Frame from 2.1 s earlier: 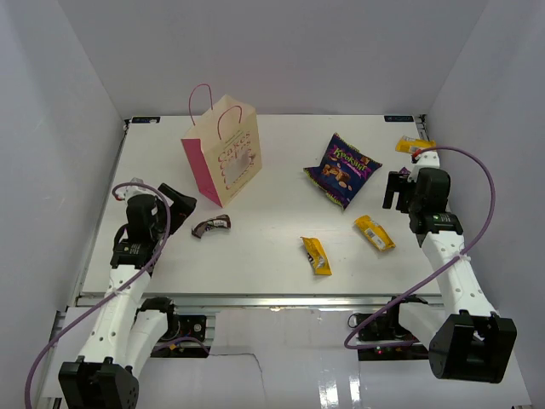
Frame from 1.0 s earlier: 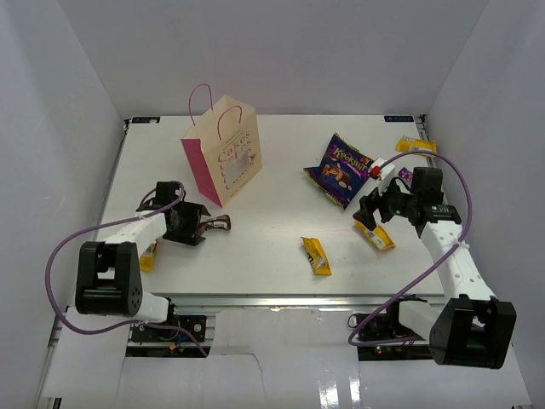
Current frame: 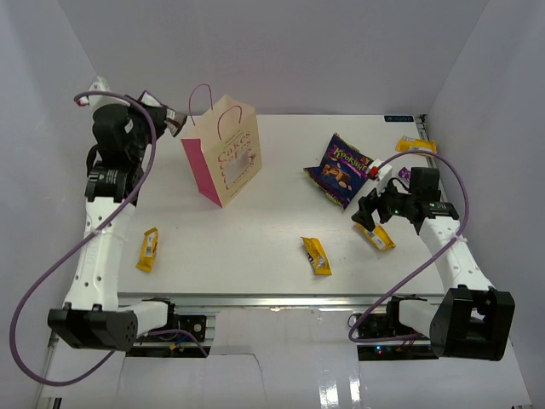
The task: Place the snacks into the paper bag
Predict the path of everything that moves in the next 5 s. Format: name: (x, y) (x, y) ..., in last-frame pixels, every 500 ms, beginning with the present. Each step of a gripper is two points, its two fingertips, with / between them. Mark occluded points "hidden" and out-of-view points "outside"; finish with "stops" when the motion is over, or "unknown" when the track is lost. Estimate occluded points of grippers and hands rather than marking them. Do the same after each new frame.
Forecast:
large purple snack bag: (342, 170) (342, 170) (342, 170) (342, 170) (342, 170) (338, 177) (331, 194) (329, 198) (329, 201) (315, 193) (291, 162)
robot's left gripper: (163, 111)/(165, 109) (203, 106)/(216, 102) (189, 112)/(218, 107) (199, 174)/(221, 167) (246, 198)/(264, 191) (269, 206)/(286, 196) (303, 195)/(320, 184) (310, 209)/(329, 198) (317, 211)/(320, 210) (304, 188)/(308, 189) (292, 162)/(296, 165)
robot's right gripper: (352, 217)/(369, 199) (353, 216)/(370, 198) (335, 205)/(355, 191) (321, 174)/(343, 160) (326, 189)/(345, 177) (341, 184)/(343, 183) (333, 209)/(335, 207) (331, 210)/(332, 209) (333, 217)/(340, 208) (349, 212)/(357, 203) (349, 212)/(357, 204)

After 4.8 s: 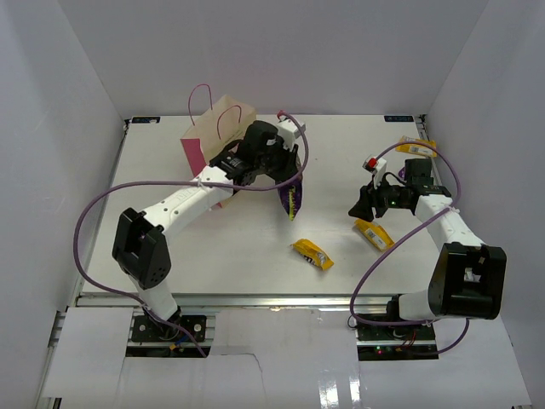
large purple snack bag: (290, 181) (292, 128) (272, 77) (210, 54) (209, 82) (208, 88) (209, 91) (211, 94) (215, 105) (218, 115) hidden
robot's left gripper: (294, 169)/(298, 172) (293, 131)/(297, 135) (264, 71)/(269, 75) (204, 42)/(210, 46) (200, 72)/(205, 76) (193, 74)/(199, 78) (200, 77)/(205, 81) (202, 80)/(207, 84) (206, 89)/(211, 92) (210, 97)/(214, 100) (197, 82)/(225, 98)
robot's right gripper: (349, 212)/(357, 204) (349, 213)/(356, 204) (347, 213)/(355, 205) (346, 214)/(353, 207) (345, 216)/(352, 209) (345, 216)/(352, 209) (344, 218)/(352, 211) (344, 217)/(352, 210) (344, 220)/(351, 213) (344, 222)/(351, 215) (344, 229)/(351, 222)

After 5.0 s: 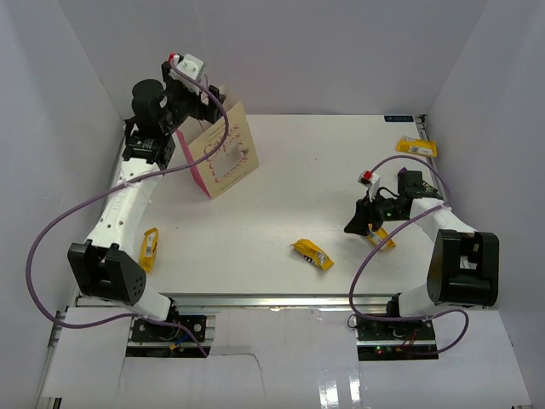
yellow snack packet: (375, 234) (375, 234) (370, 228) (318, 208) (289, 209) (279, 206) (239, 128) (216, 92) (220, 115) hidden hidden
robot's left gripper: (196, 79)/(224, 95) (174, 147)/(204, 153) (183, 207)/(204, 195) (234, 212)/(246, 203) (266, 210)/(275, 200) (276, 206)/(278, 204) (236, 134)/(240, 134) (195, 69)/(200, 68) (203, 92)/(221, 89) (175, 89)/(201, 85) (247, 193)/(262, 189)
robot's right gripper: (345, 229)/(352, 222) (366, 234)/(385, 222) (372, 233)/(375, 231) (317, 201)/(318, 198) (287, 214)/(287, 211) (282, 218)/(284, 206) (306, 222)/(310, 200) (307, 234)/(311, 214) (304, 240)/(310, 220) (302, 249)/(312, 232) (315, 254)/(315, 253)

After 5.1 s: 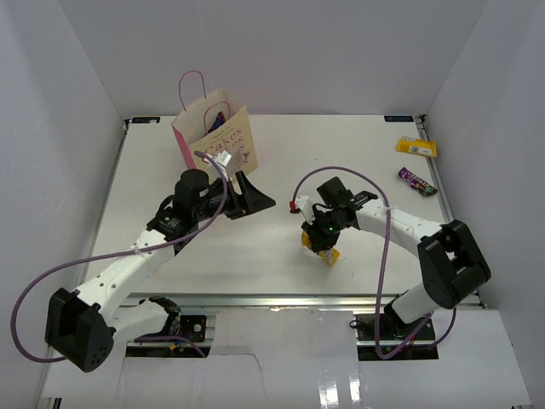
yellow snack packet: (320, 247) (312, 229) (313, 227) (276, 154) (238, 80) (215, 84) (224, 114) (227, 124) hidden (227, 124) (227, 124)
small purple candy packet: (417, 181) (417, 181) (417, 181) hidden hidden hidden hidden (417, 181) (417, 182) (411, 191) (372, 200)
robot's left gripper: (260, 205)/(274, 200) (287, 215)/(302, 208) (306, 211)/(308, 210) (296, 191)/(296, 191) (234, 65)/(234, 65) (211, 72)/(211, 72) (200, 85)/(218, 76) (186, 106)/(209, 104) (267, 161)/(284, 162) (301, 188)/(318, 187) (326, 203)/(342, 198)
robot's right gripper: (315, 248)/(316, 246) (306, 230)/(307, 228) (305, 226)/(306, 223) (310, 224)/(319, 204) (326, 210)/(337, 190) (330, 212)/(342, 193) (366, 189)/(390, 180) (408, 174)/(433, 162) (409, 182)/(426, 173) (405, 193)/(407, 192) (367, 201)/(368, 200)

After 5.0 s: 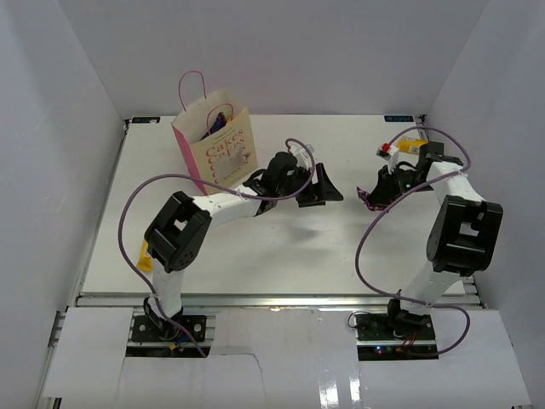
small purple candy packet: (372, 200) (354, 205) (350, 201) (319, 186) (245, 86) (199, 76) hidden hidden hidden hidden hidden
yellow snack packet: (148, 250) (148, 250) (148, 250) (148, 250) (148, 250) (148, 250) (148, 250) (148, 250) (149, 250) (157, 230) (155, 112)
robot's left gripper: (326, 203)/(343, 198) (337, 203)/(346, 200) (341, 200)/(341, 200) (316, 190)/(316, 190) (250, 94)/(250, 94) (203, 91)/(203, 91) (179, 112)/(196, 100) (141, 230)/(157, 208) (142, 248)/(163, 235) (154, 228)/(157, 225) (155, 112)/(157, 109)
robot's right gripper: (367, 201)/(368, 200) (345, 204)/(345, 203) (345, 200)/(346, 199) (342, 199)/(352, 184) (355, 182)/(374, 167) (353, 188)/(371, 174) (352, 190)/(370, 176) (351, 195)/(368, 182) (351, 198)/(369, 186) (351, 198)/(369, 186) (352, 192)/(370, 179)

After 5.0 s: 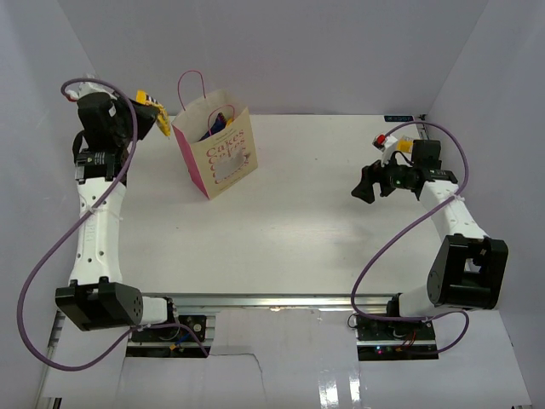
yellow snack packet: (154, 112) (199, 123) (213, 134) stops
yellow snack packet: (416, 147) (416, 147) (416, 147) (416, 147) hidden (400, 170) (335, 196) (307, 211) (295, 200) (245, 133) (224, 86)
robot's left gripper: (155, 112)/(157, 109) (184, 109)/(195, 97) (165, 115)/(189, 105) (171, 183)/(193, 172) (171, 185)/(193, 173) (202, 185)/(219, 179) (265, 200)/(282, 193) (289, 202)/(304, 194) (297, 201)/(299, 200) (241, 130)/(244, 130) (203, 76)/(205, 75)
robot's right gripper: (353, 192)/(370, 179) (360, 179)/(380, 166) (396, 146)/(418, 131) (409, 155)/(426, 136) (414, 152)/(421, 143) (402, 169)/(403, 168) (324, 200)/(325, 200) (304, 209)/(304, 208) (303, 211)/(306, 200) (323, 196)/(331, 180) (326, 206)/(333, 190)

